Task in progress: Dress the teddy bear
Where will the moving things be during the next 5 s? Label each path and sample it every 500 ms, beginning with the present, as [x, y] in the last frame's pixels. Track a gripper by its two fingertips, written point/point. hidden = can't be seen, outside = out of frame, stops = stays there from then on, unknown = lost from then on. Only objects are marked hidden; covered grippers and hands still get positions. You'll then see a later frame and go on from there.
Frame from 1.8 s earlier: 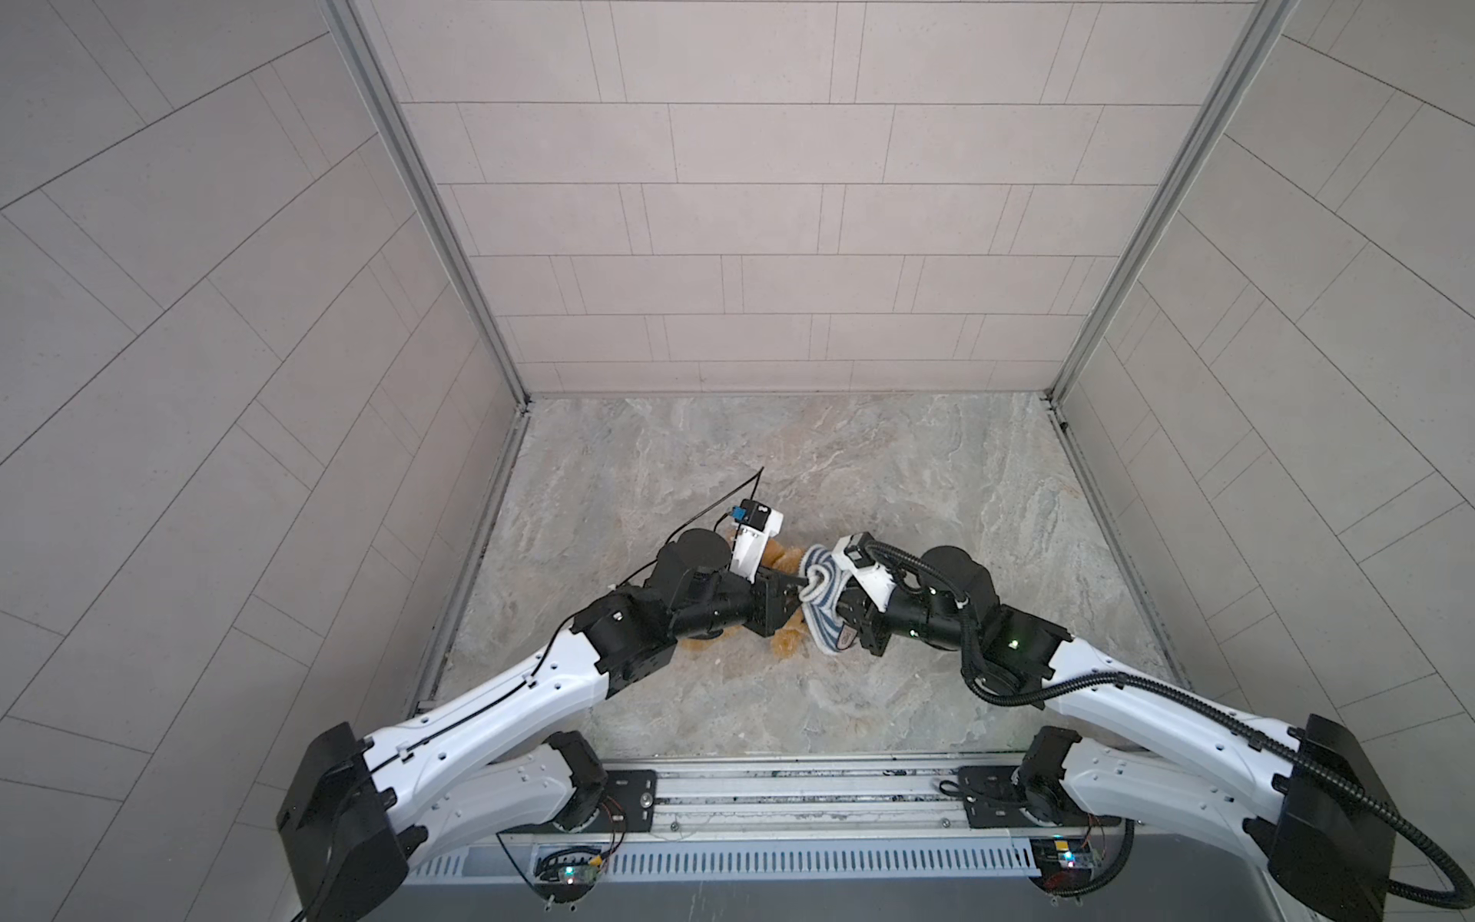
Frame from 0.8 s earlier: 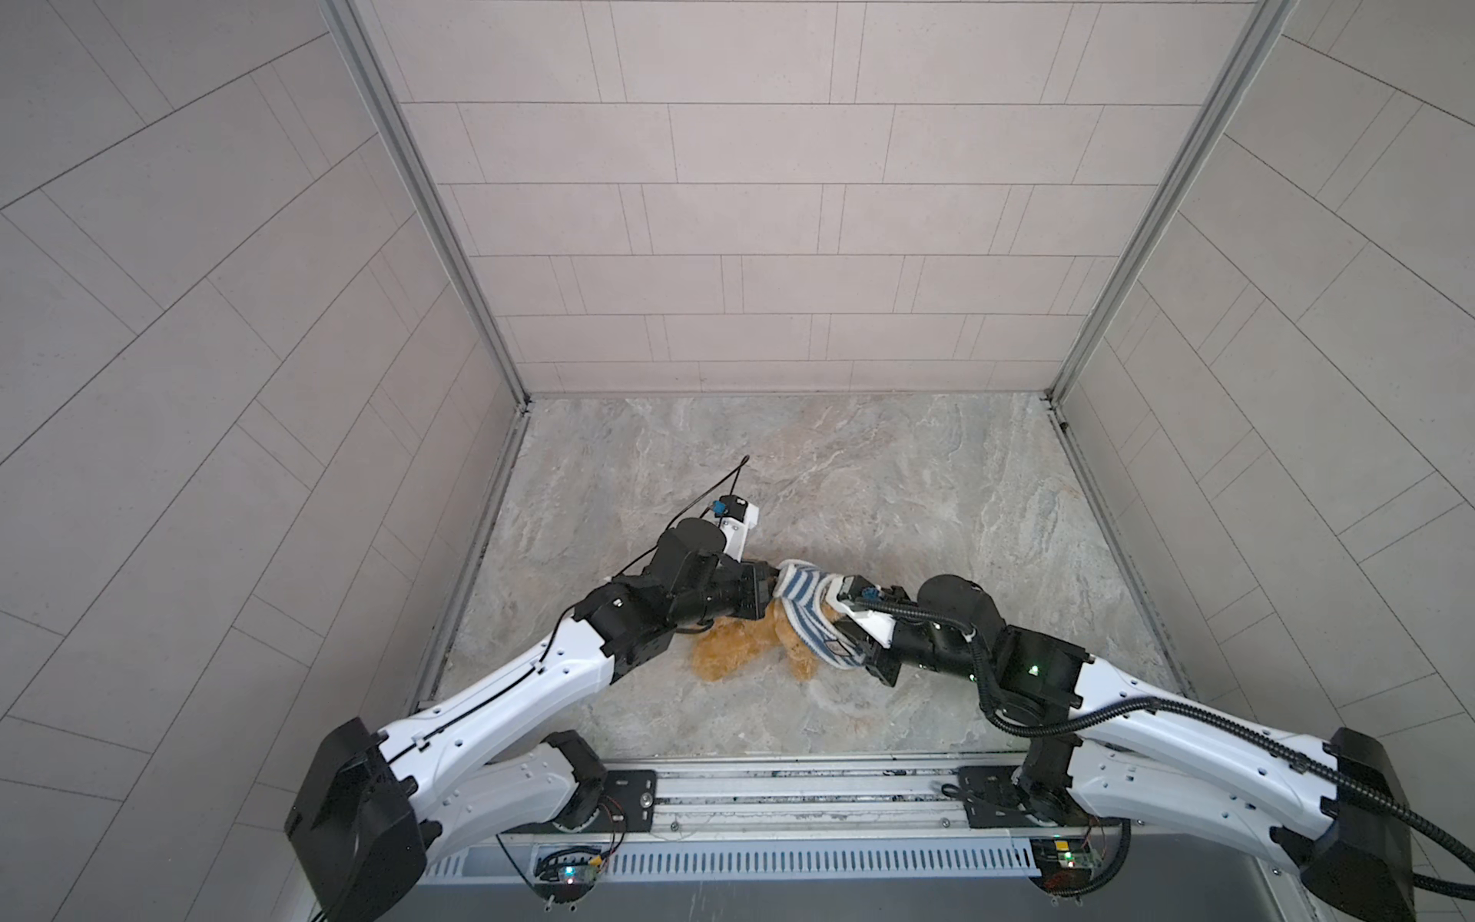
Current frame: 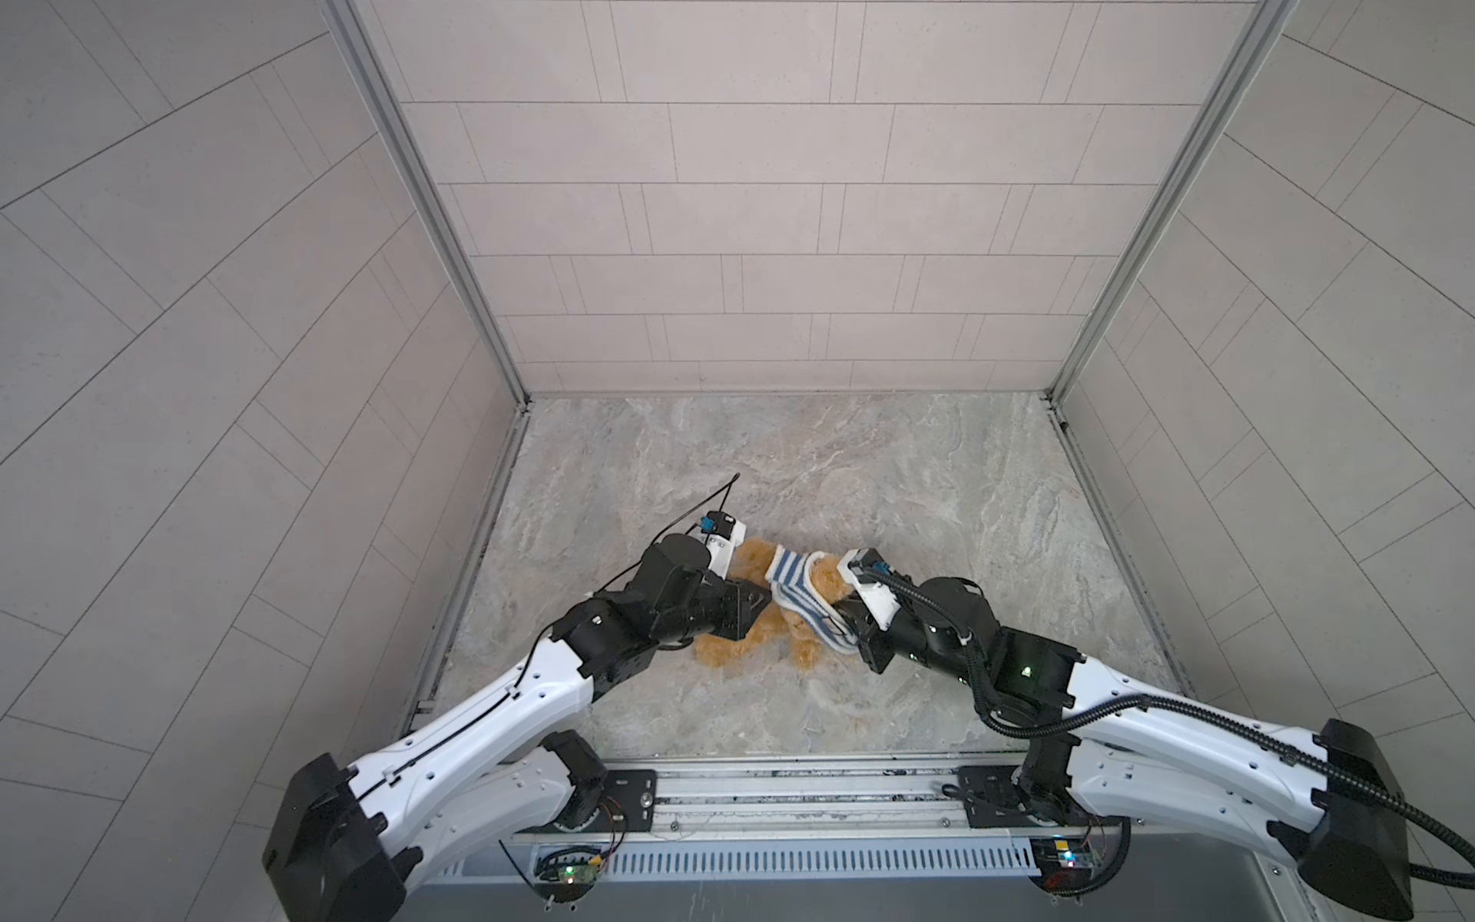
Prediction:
brown teddy bear: [790, 602] [809, 569] [814, 556] [818, 554] [824, 556] [830, 557] [829, 562] [828, 562] [829, 555] stops
blue and white striped sweater: [809, 597] [832, 572] [834, 561] [836, 563] [835, 572] [835, 580] [834, 583] [834, 582] [835, 578] [838, 571] [841, 564]
left gripper: [772, 592]/[772, 602] [797, 599]/[797, 609] [821, 600]/[819, 611] [827, 602]/[825, 611] [814, 603]/[812, 611] [800, 604]/[800, 611] [807, 617]/[805, 624] [810, 617]/[808, 624] [808, 611]/[807, 620] [829, 635]/[827, 647] [844, 646]/[841, 657]
right gripper: [837, 599]/[832, 609] [850, 583]/[846, 590] [851, 575]/[847, 582] [853, 575]/[848, 582] [853, 579]/[848, 584] [853, 582]/[848, 587] [850, 582]/[846, 587] [849, 581]/[844, 585] [852, 577]/[848, 582] [857, 569]/[852, 573] [860, 562]/[855, 567]

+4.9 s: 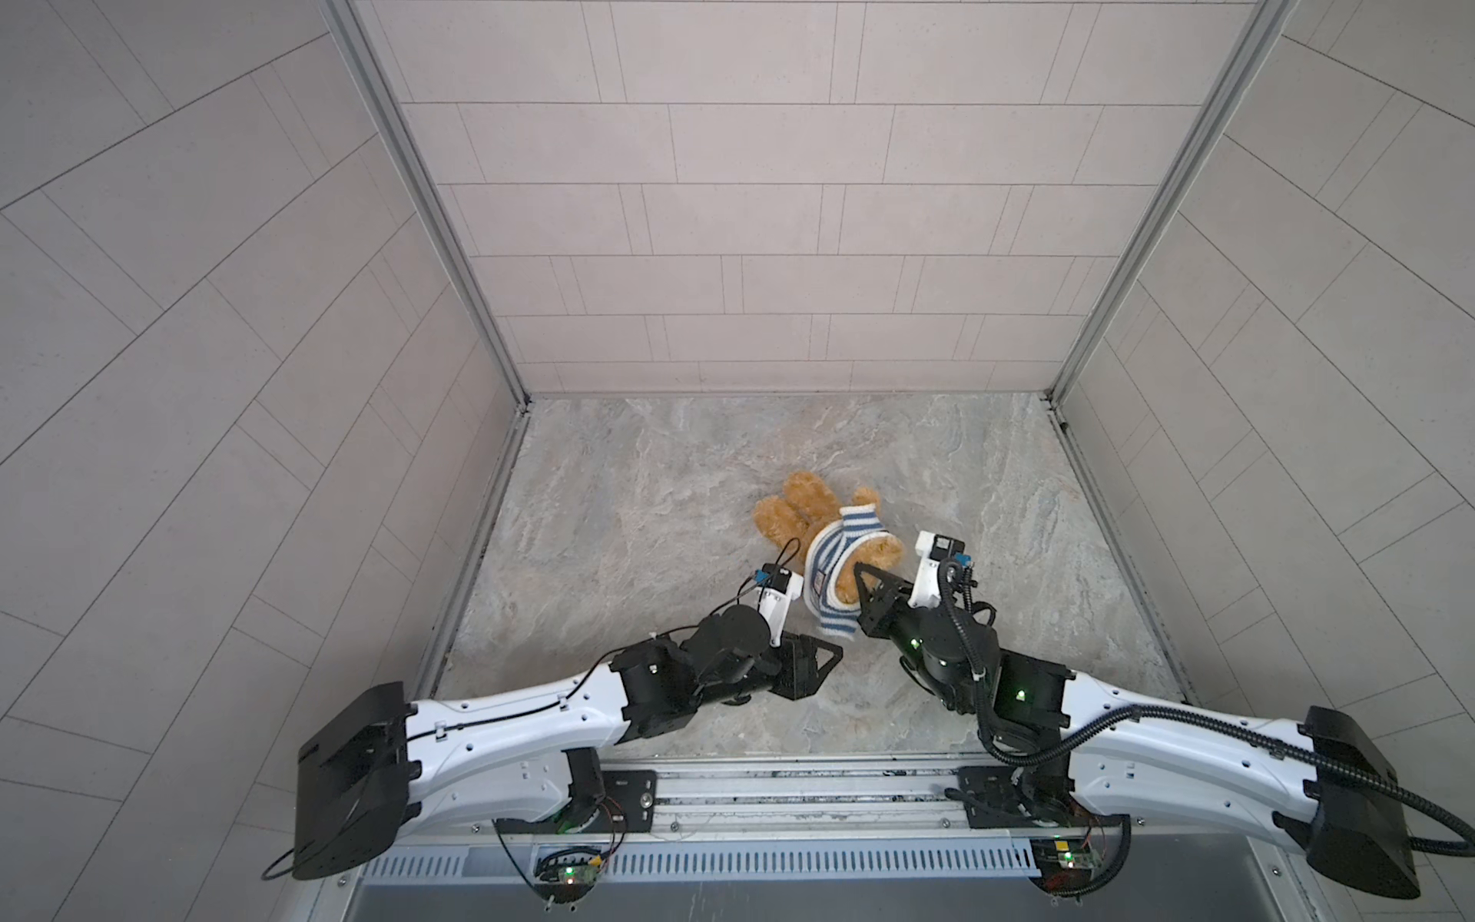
brown teddy bear: [832, 544] [832, 542] [832, 542] [830, 536] [826, 537] [821, 555] [811, 577] [804, 590] [800, 598] [800, 603] [801, 611]
blue and white striped sweater: [841, 565] [843, 562] [844, 560] [845, 553] [840, 553] [831, 563] [820, 584] [816, 597] [813, 604] stops
left gripper: [844, 648]/[841, 659] [845, 633]/[843, 643] [837, 625]/[835, 633] [815, 610]/[813, 617] [797, 600]/[797, 607] [795, 611]/[795, 620] [801, 607]/[799, 617] [803, 583]/[803, 592] [802, 567]/[802, 576] [793, 560]/[793, 567] [781, 557]/[781, 563]
right gripper: [860, 562]/[855, 567] [861, 561]/[855, 566] [862, 561]/[855, 566] [862, 564]/[857, 569] [860, 571]/[855, 575] [854, 568]/[849, 574] [844, 581]/[840, 589] [842, 593]/[838, 602] [842, 601]/[837, 610] [843, 606]/[838, 615] [846, 613]/[841, 622]

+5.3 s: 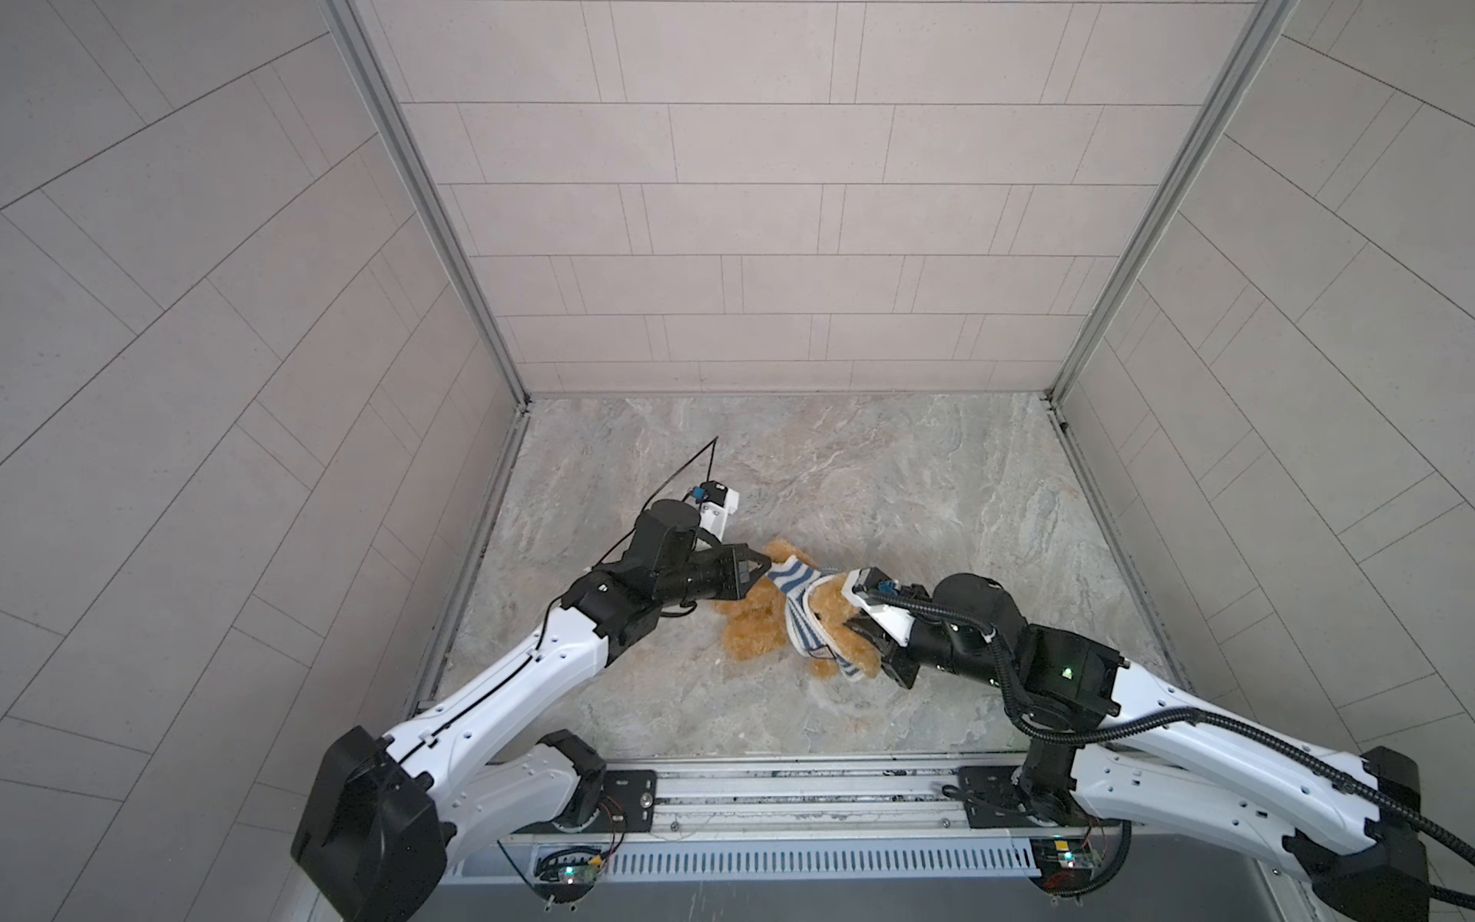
left gripper: [772, 558]/[772, 565] [762, 564]/[762, 571] [763, 574]/[763, 583] [770, 590]/[770, 599] [777, 606]/[777, 614] [769, 608]/[769, 615] [762, 603]/[762, 610] [761, 602]/[761, 609] [771, 601]/[771, 609] [780, 596]/[780, 604] [777, 586]/[777, 595]

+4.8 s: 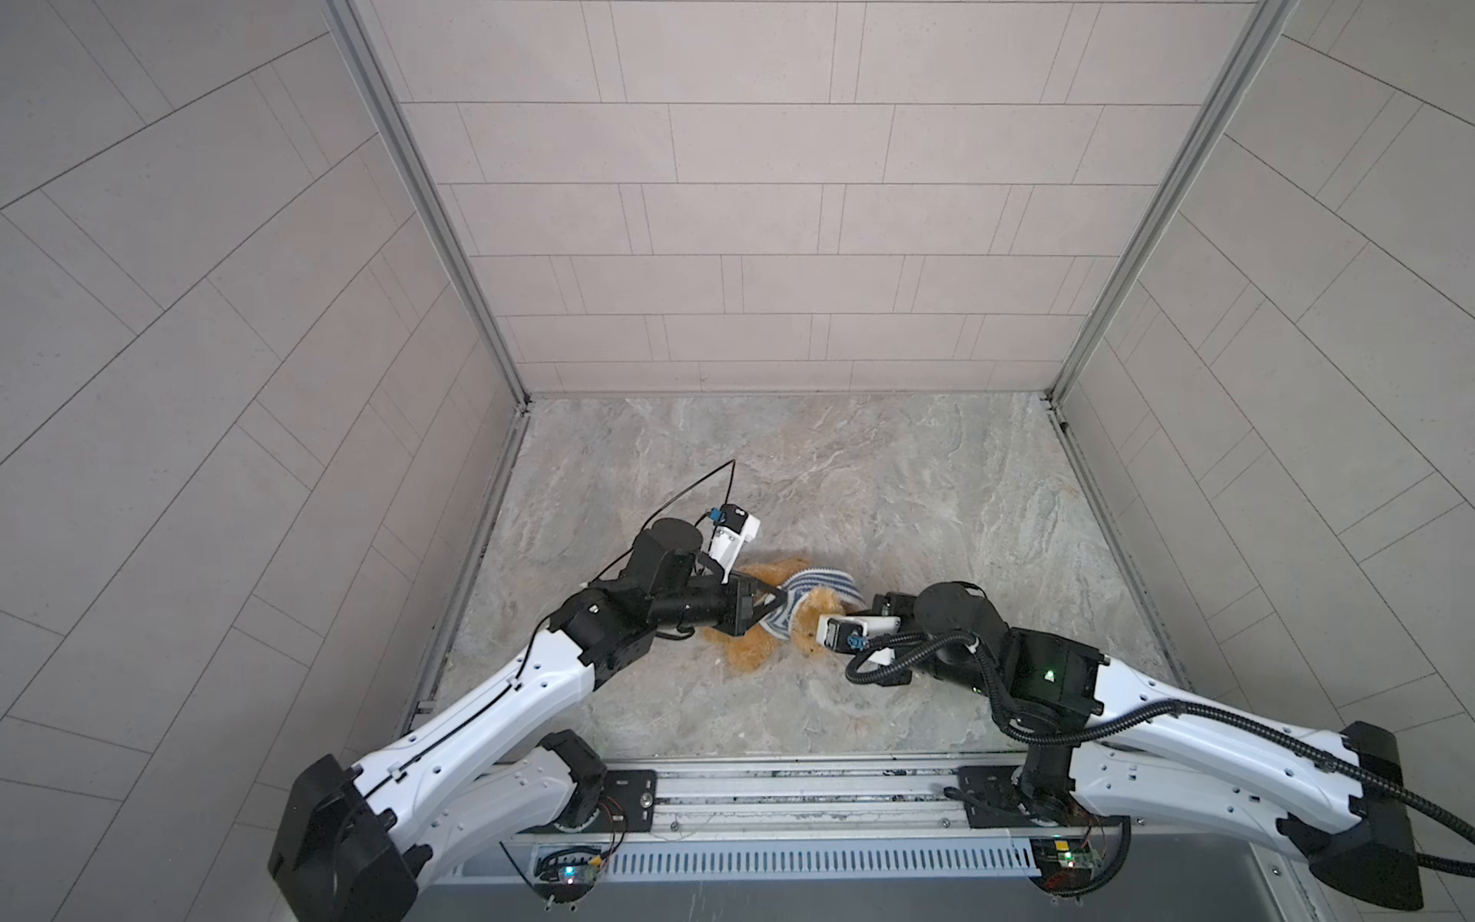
brown teddy bear: [788, 618] [777, 622] [767, 628] [773, 610] [811, 540] [838, 525] [842, 521] [846, 518] [846, 516] [816, 538] [779, 565]
blue and white striped sweater: [804, 599] [793, 601] [776, 603] [768, 593] [807, 538] [835, 524] [839, 519] [842, 514] [837, 517] [810, 542] [779, 572]
left gripper: [786, 592]/[786, 602] [765, 577]/[765, 584] [753, 574]/[753, 581] [742, 560]/[740, 572] [756, 569]/[755, 582] [815, 610]/[815, 621] [821, 595]/[821, 606] [827, 580]/[827, 590] [804, 567]/[804, 575] [774, 572]/[774, 581] [747, 581]/[747, 592]
right gripper: [846, 613]/[844, 627] [842, 625]/[840, 640] [839, 620]/[837, 636] [839, 601]/[836, 619] [848, 548]/[840, 556] [874, 537]/[865, 541] [879, 535]/[871, 540] [883, 533]/[876, 538] [885, 536]/[876, 541] [855, 546]/[847, 552] [818, 558]/[811, 565]

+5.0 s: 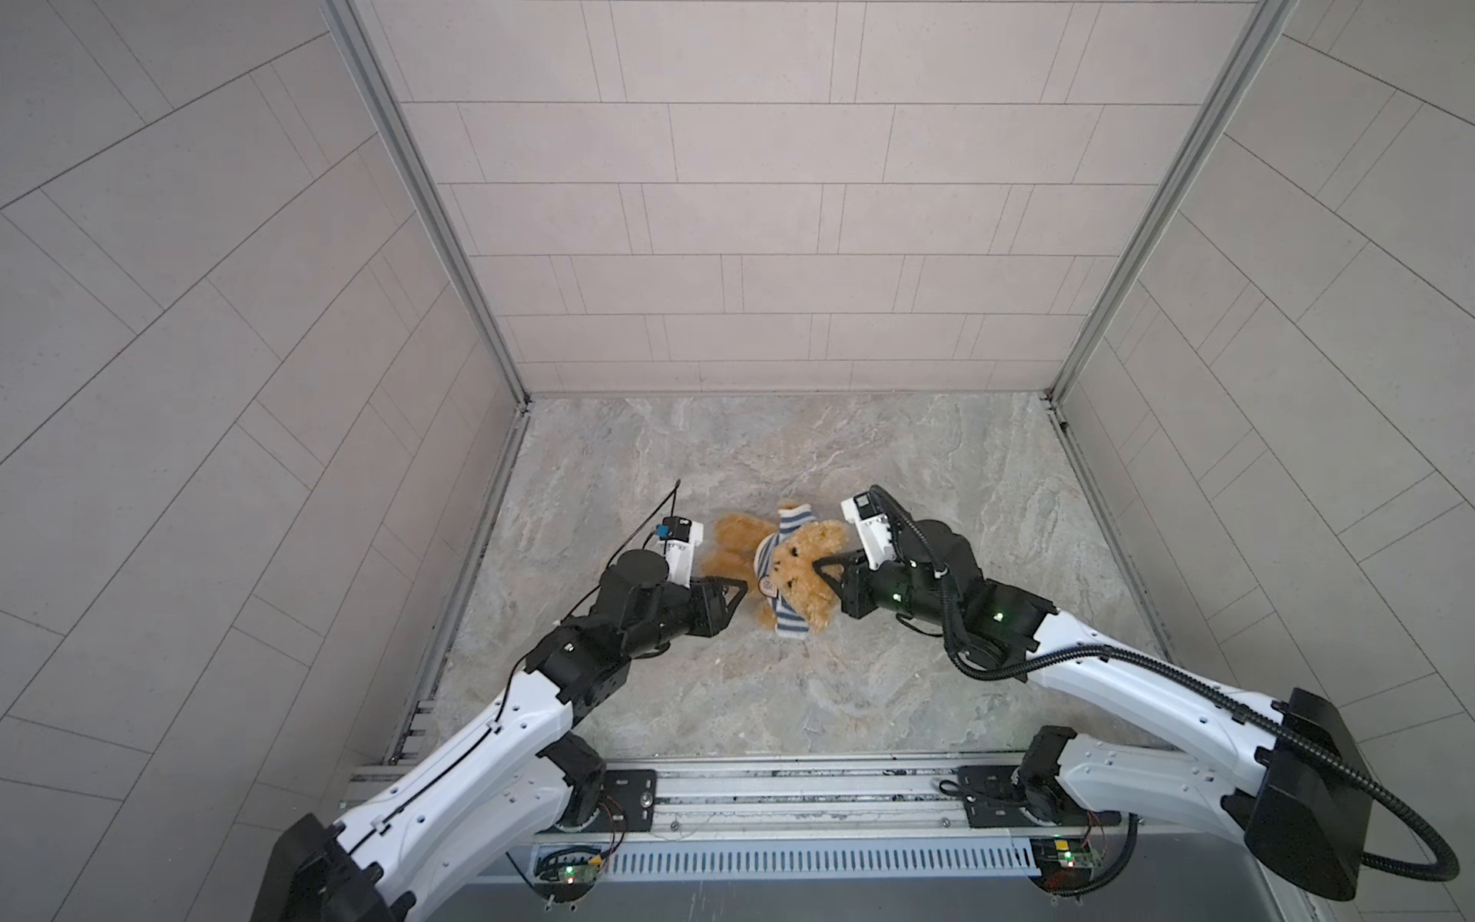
brown teddy bear: [779, 565] [771, 617] [769, 640] [773, 639] [780, 634] [784, 632] [785, 632] [784, 637] [784, 638] [780, 631] [779, 622]
blue and white striped sweater: [779, 572] [769, 618] [765, 633] [770, 630] [778, 625] [781, 620] [776, 616] [764, 617] [759, 615] [763, 605] [767, 596]
left gripper: [747, 581]/[747, 592] [738, 587]/[737, 599] [745, 605]/[744, 617] [755, 612]/[755, 624] [760, 603]/[760, 612] [756, 590]/[756, 599] [748, 582]/[748, 591] [728, 590]/[728, 597] [725, 596]/[725, 603] [742, 597]/[742, 605] [751, 595]/[751, 604]
right gripper: [818, 558]/[811, 565] [823, 612]/[818, 621] [828, 635]/[823, 644] [835, 637]/[830, 648] [849, 638]/[844, 654] [860, 643]/[858, 659] [860, 646]/[857, 662] [867, 649]/[863, 662] [867, 647]/[863, 659] [850, 640]/[844, 651] [832, 627]/[825, 636]

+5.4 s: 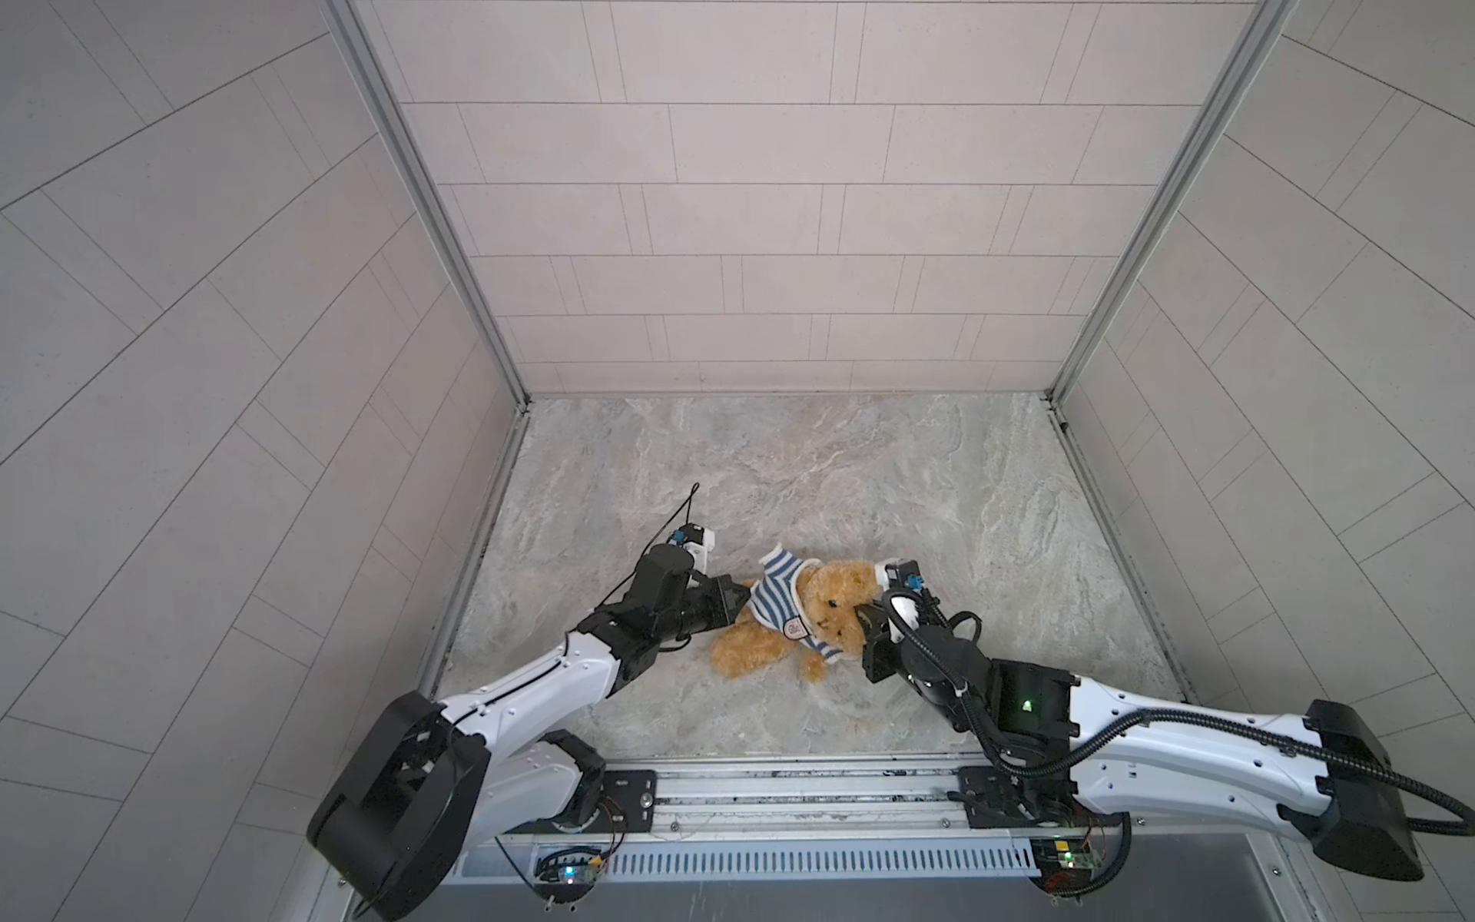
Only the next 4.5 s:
brown teddy bear: [800, 613] [800, 613] [805, 609] [811, 604] [814, 598] [814, 592] [812, 590] [810, 585] [812, 575] [812, 572]
blue and white striped sweater: [784, 602] [788, 599] [793, 594] [796, 586] stops
left gripper: [751, 588]/[751, 597] [756, 588]/[756, 597] [766, 588]/[766, 597] [779, 593]/[778, 603] [790, 602]/[788, 611] [793, 602]/[790, 611] [791, 599]/[789, 608] [784, 596]/[781, 606] [774, 611]/[772, 623] [778, 615]/[777, 626]
right gripper: [860, 602]/[853, 609] [864, 597]/[857, 604] [866, 600]/[860, 607] [864, 603]/[858, 610] [867, 620]/[858, 627] [871, 642]/[861, 649] [866, 631]/[858, 639] [855, 613]/[848, 621] [835, 594]/[828, 600] [825, 588]/[818, 594]

